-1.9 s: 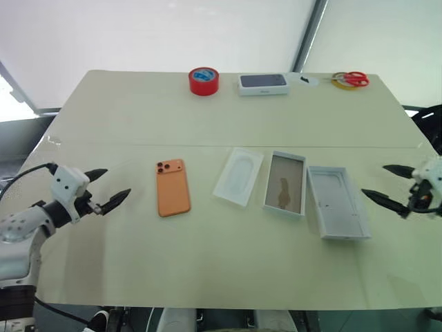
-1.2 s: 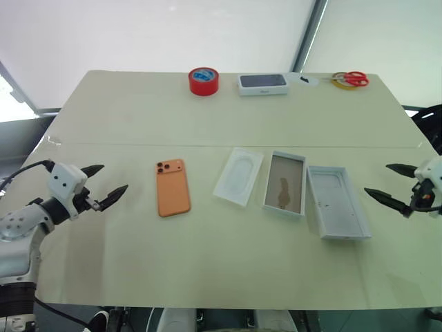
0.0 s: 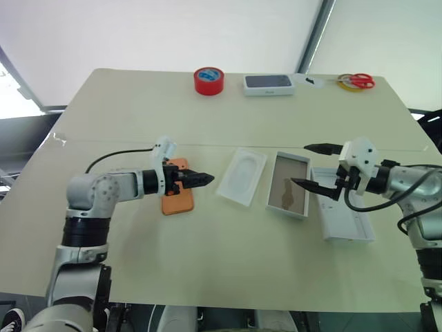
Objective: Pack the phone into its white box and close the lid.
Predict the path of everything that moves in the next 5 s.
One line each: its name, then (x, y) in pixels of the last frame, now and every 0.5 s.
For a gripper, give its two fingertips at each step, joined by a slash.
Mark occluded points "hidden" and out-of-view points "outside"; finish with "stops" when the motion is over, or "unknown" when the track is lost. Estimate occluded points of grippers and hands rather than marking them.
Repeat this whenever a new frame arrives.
white insert tray: (242, 177) (243, 177) (243, 177) (243, 177) (246, 177) (244, 172) (231, 157) (223, 147) (225, 146) (229, 151) (248, 174)
white box base with brown interior: (289, 185) (289, 185) (289, 185) (289, 185) (289, 185) (287, 185) (288, 185) (287, 181) (264, 185) (251, 187) (250, 187)
left gripper: (215, 178)/(209, 179) (231, 189)/(225, 190) (227, 189)/(223, 191) (227, 188)/(224, 190) (231, 188)/(229, 189) (229, 185)/(227, 186) (217, 175)/(215, 177) (209, 169)/(207, 172) (212, 170)/(210, 172) (216, 176)/(214, 178) (234, 193)/(231, 195)
right gripper: (290, 178)/(303, 147) (289, 178)/(303, 146) (289, 178)/(303, 147) (288, 175)/(302, 143) (286, 173)/(301, 139) (285, 179)/(297, 151) (281, 199)/(287, 183) (277, 214)/(278, 210) (256, 218)/(258, 207) (257, 211)/(258, 190) (292, 194)/(298, 175)

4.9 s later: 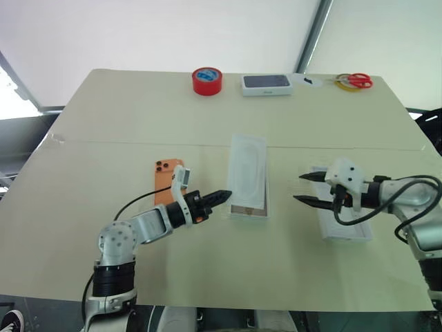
white insert tray: (247, 172) (251, 185) stops
left gripper: (232, 192)/(230, 194) (240, 197)/(237, 199) (201, 186)/(192, 181) (169, 176)/(154, 166) (142, 175)/(137, 176) (150, 183)/(147, 187) (163, 182)/(156, 188) (178, 182)/(170, 187) (188, 183)/(179, 187) (184, 186)/(178, 189) (181, 187)/(178, 190)
right gripper: (293, 196)/(298, 177) (287, 186)/(294, 166) (266, 190)/(270, 180) (250, 196)/(250, 194) (212, 165)/(213, 163) (187, 181)/(187, 179) (184, 186)/(184, 183) stops

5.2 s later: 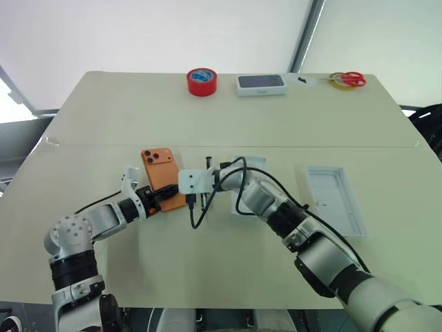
orange phone: (164, 180) (166, 174) (183, 176) (182, 175) (193, 174) (209, 175) (220, 181) (224, 183) (229, 185) (234, 189) (232, 190)
white insert tray: (249, 186) (251, 186) (251, 186) (251, 186) (241, 188) (233, 190) (233, 190) (233, 190) (233, 190) (233, 190) hidden
white box base with brown interior: (249, 187) (251, 187) (251, 187) (251, 187) (241, 189) (233, 192) stops
left gripper: (181, 187)/(178, 190) (184, 183)/(180, 185) (200, 187)/(196, 190) (199, 185)/(196, 188) (210, 185)/(206, 188) (225, 187)/(221, 189) (233, 192)/(229, 194) (244, 193)/(240, 195) (246, 199)/(241, 201) (228, 193)/(220, 190) (200, 184)/(193, 178)
right gripper: (182, 187)/(182, 184) (211, 200)/(213, 174) (244, 230)/(242, 203) (244, 224)/(243, 211) (237, 223)/(237, 212) (234, 227)/(235, 205) (266, 205)/(270, 180) (265, 202)/(269, 176) (261, 200)/(265, 173) (260, 196)/(264, 172) (262, 190)/(264, 176)

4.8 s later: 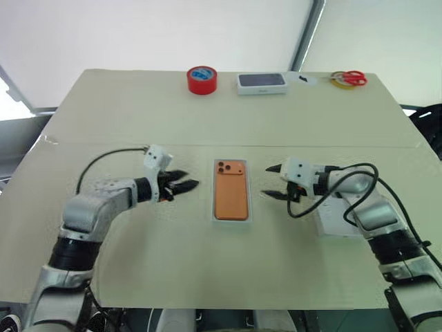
orange phone: (231, 190) (233, 190) (262, 200) (290, 210) stops
white box base with brown interior: (231, 192) (233, 192) (262, 202) (291, 212) (290, 212) stops
white box lid with orange phone picture: (334, 202) (337, 203) (340, 204) (344, 205) (351, 202) (355, 201) (353, 200) (350, 198) (347, 196) (300, 135) (265, 168)
left gripper: (200, 182)/(189, 173) (200, 187)/(199, 185) (241, 194)/(239, 193) (282, 202)/(280, 200) (240, 186)/(239, 184) (198, 208)/(192, 183) (193, 216)/(184, 185) (197, 220)/(186, 187) (201, 223)/(188, 189) (197, 192)/(193, 184) (215, 189)/(213, 187)
right gripper: (261, 192)/(265, 169) (263, 187)/(263, 185) (287, 199)/(287, 197) (310, 211)/(311, 209) (321, 204)/(322, 202) (326, 194)/(329, 196) (325, 196)/(329, 198) (324, 200)/(327, 201) (323, 204)/(326, 205) (285, 145)/(287, 148) (257, 174)/(259, 176)

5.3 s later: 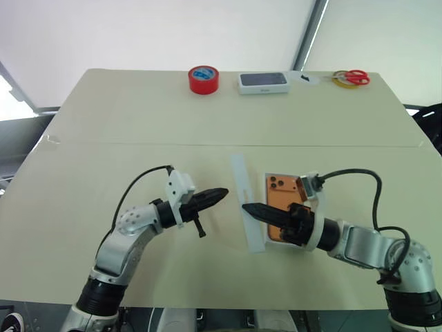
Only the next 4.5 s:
white box base with brown interior: (287, 211) (287, 211) (291, 212) (290, 213) (292, 213) (295, 215) (297, 216) (295, 215) hidden hidden
white box lid with orange phone picture: (248, 203) (251, 201) (272, 207) (280, 210) (282, 209) (289, 210) (296, 212) (294, 212) (291, 213) (290, 212)
left gripper: (229, 192)/(227, 190) (241, 196)/(240, 194) (262, 196)/(260, 194) (262, 197)/(261, 195) (258, 199)/(257, 197) (263, 200)/(262, 198) (271, 201)/(270, 199) (270, 197)/(269, 195) (277, 191)/(273, 184) (240, 187)/(227, 163)
right gripper: (242, 205)/(244, 207) (245, 199)/(248, 200) (294, 193)/(297, 194) (303, 191)/(306, 192) (303, 196)/(304, 195) (309, 200)/(310, 198) (317, 205)/(318, 202) (316, 199)/(317, 197) (298, 205)/(302, 198) (294, 200)/(307, 174)

